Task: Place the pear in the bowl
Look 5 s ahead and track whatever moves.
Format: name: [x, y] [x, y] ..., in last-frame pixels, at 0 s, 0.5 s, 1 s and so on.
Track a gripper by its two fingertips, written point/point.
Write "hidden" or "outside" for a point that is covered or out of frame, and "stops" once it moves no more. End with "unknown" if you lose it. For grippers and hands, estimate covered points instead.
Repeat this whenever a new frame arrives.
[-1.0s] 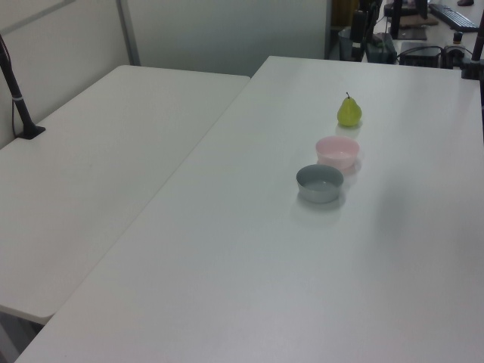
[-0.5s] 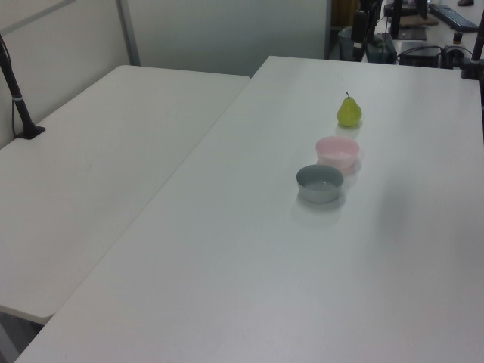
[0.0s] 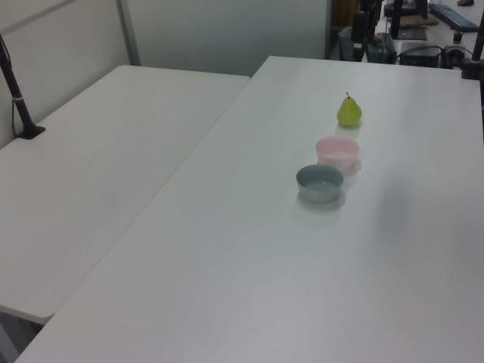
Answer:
green pear: [349, 113] [349, 113] [349, 113] [349, 113] [349, 113] [349, 113] [348, 113] [347, 112] [349, 96] [350, 77] [346, 81]
gripper: [368, 43]/[357, 57] [366, 49]/[356, 63] [359, 58]/[351, 73] [360, 63]/[354, 78] [357, 83]/[350, 99] [356, 99]/[350, 114] [354, 107]/[348, 122] [353, 108]/[347, 121] [353, 93]/[348, 106] [355, 70]/[350, 83] [344, 73]/[339, 87]

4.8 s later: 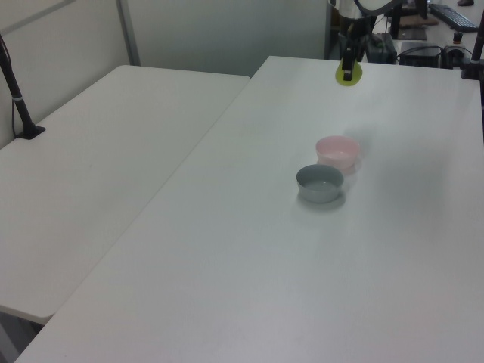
green pear: [349, 71] [343, 94] [338, 118] [338, 137] [336, 145] [334, 148] stops
gripper: [353, 67]/[348, 80] [337, 86]/[332, 101] [341, 112]/[338, 127] [340, 130]/[337, 146] [338, 139]/[335, 155] [336, 141]/[333, 158] [336, 140]/[333, 157] [336, 133]/[333, 150] [337, 97]/[332, 114] [338, 62]/[332, 80] [348, 55]/[344, 72]

